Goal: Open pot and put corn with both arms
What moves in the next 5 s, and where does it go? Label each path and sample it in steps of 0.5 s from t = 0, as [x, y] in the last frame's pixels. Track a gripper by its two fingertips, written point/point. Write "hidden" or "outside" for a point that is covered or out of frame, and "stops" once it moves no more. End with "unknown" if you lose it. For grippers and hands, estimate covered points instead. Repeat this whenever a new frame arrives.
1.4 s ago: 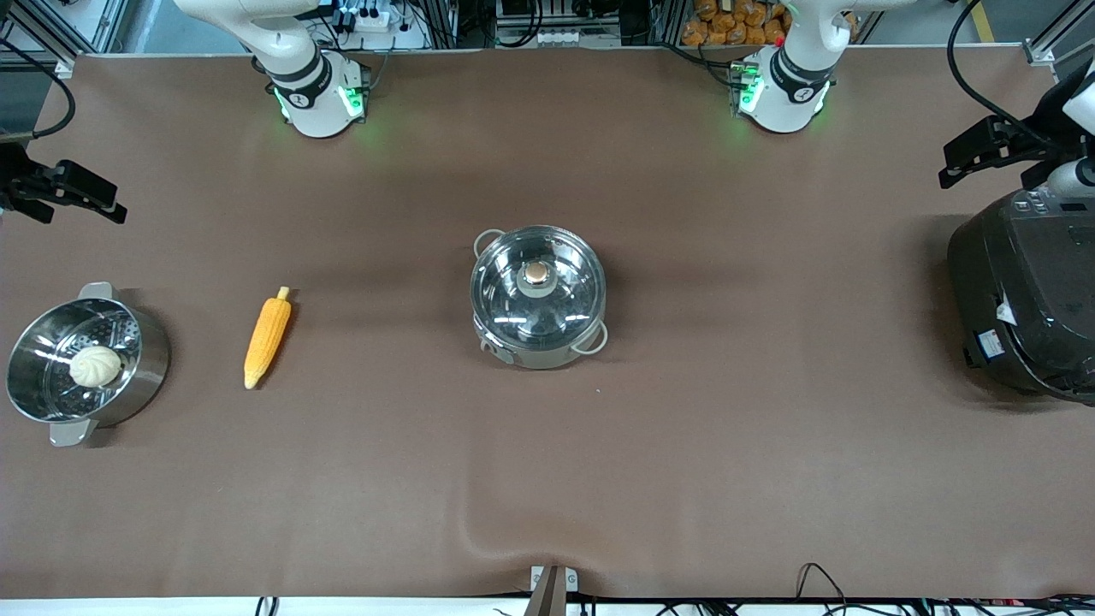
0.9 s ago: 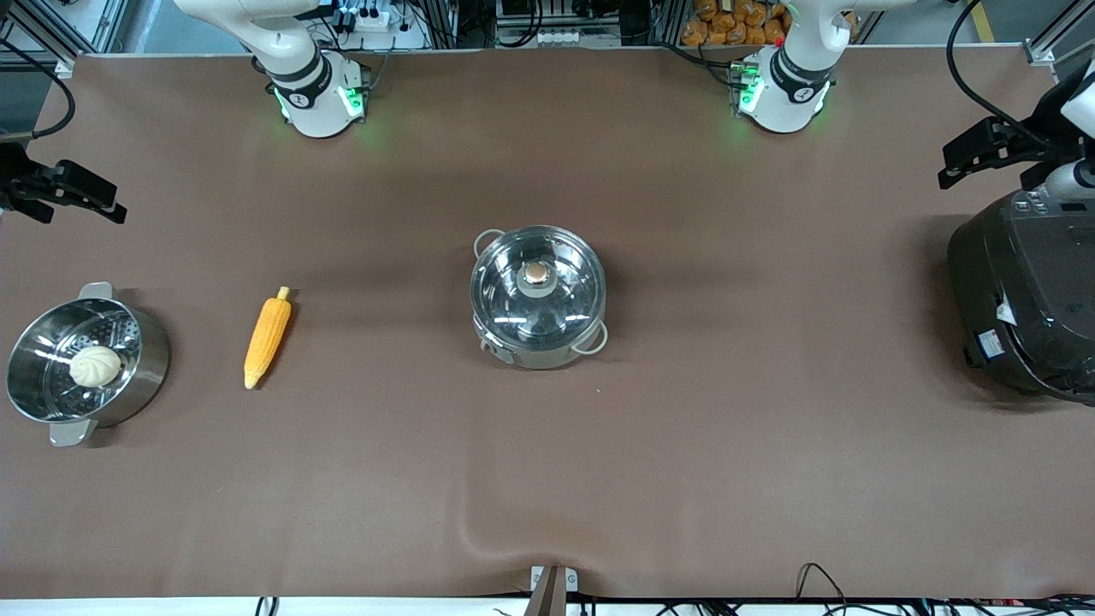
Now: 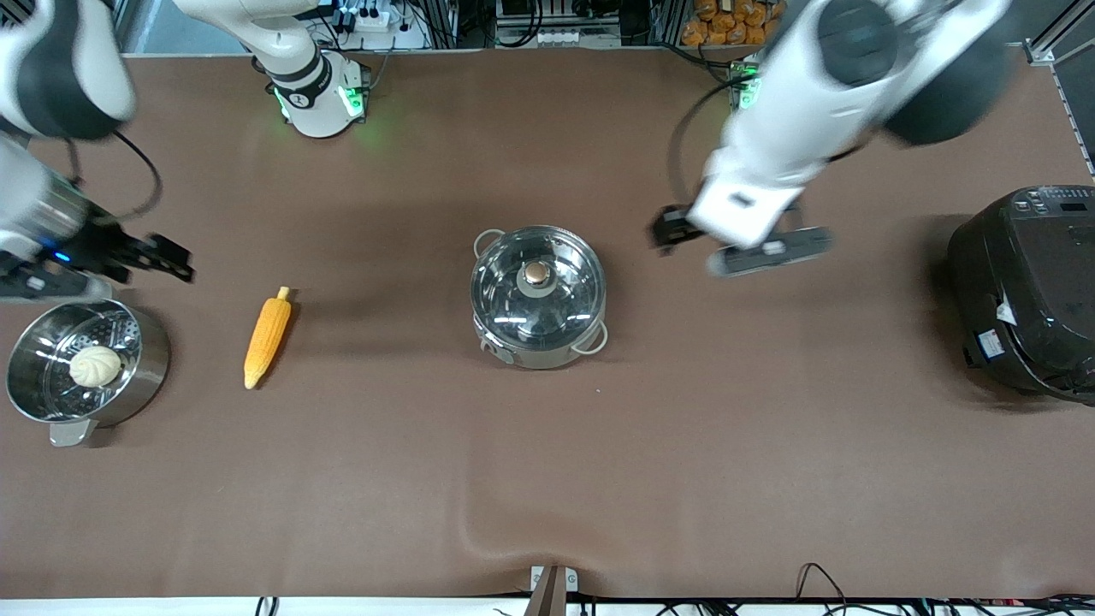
yellow corn cob: [267, 337] [267, 337] [267, 337] [266, 338] [261, 345] [272, 349] [330, 340] [437, 305] [522, 291] [541, 294] [541, 295]
glass pot lid with knob: [537, 284] [537, 284] [537, 284] [537, 284] [537, 284] [538, 283] [574, 277] [700, 302] [766, 328] [767, 336] [757, 338]
robot's left gripper: [667, 250]/[728, 236] [537, 283]/[585, 259] [518, 288]/[564, 264] [509, 288]/[554, 266] [514, 289]/[550, 271] [523, 286]/[546, 274] [548, 264]/[574, 251] [695, 296]/[726, 286] [763, 328]/[792, 320] [761, 339]/[786, 332] [754, 335]/[778, 329]
robot's right gripper: [130, 279]/[189, 277] [223, 310]/[269, 310] [244, 321]/[287, 322] [257, 323]/[284, 326] [262, 327]/[277, 328] [255, 330]/[270, 330] [325, 325]/[341, 326] [437, 283]/[454, 285] [531, 261]/[547, 261] [533, 275]/[551, 275] [511, 279]/[560, 282]

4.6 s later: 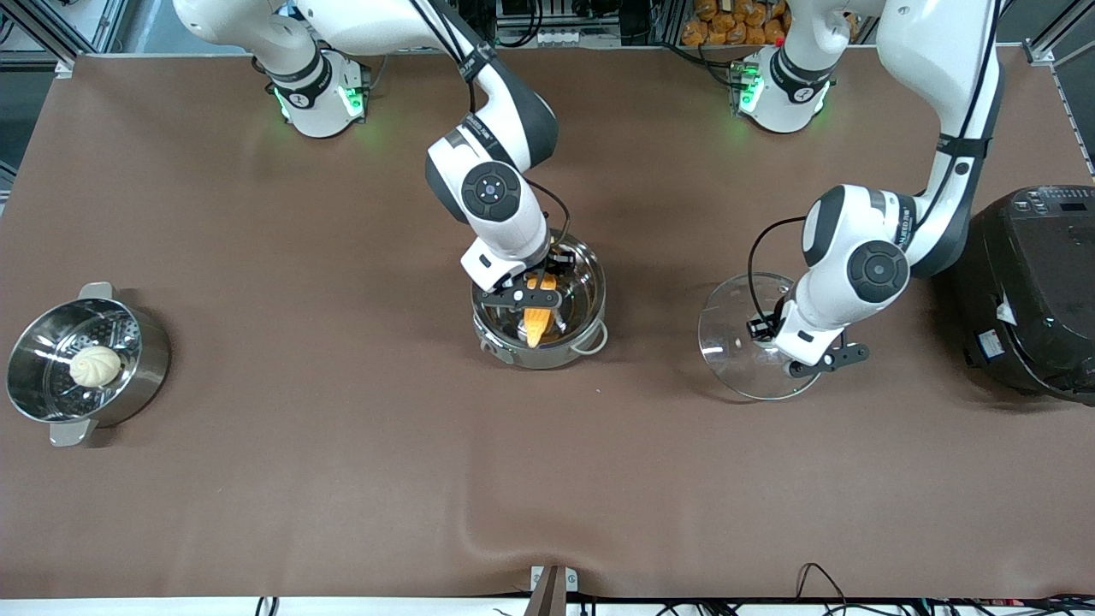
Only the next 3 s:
robot's left gripper: [758, 336]/[782, 329] [753, 335]/[778, 329] [769, 347]/[816, 334] [840, 321]/[900, 310] [885, 271]/[953, 264] [894, 234]/[966, 228] [896, 189]/[970, 185]
robot's right gripper: [528, 275]/[556, 276] [492, 283]/[543, 288] [340, 295]/[396, 306] [197, 240]/[259, 243] [71, 198]/[133, 199] [87, 195]/[151, 194] [75, 191]/[142, 190]

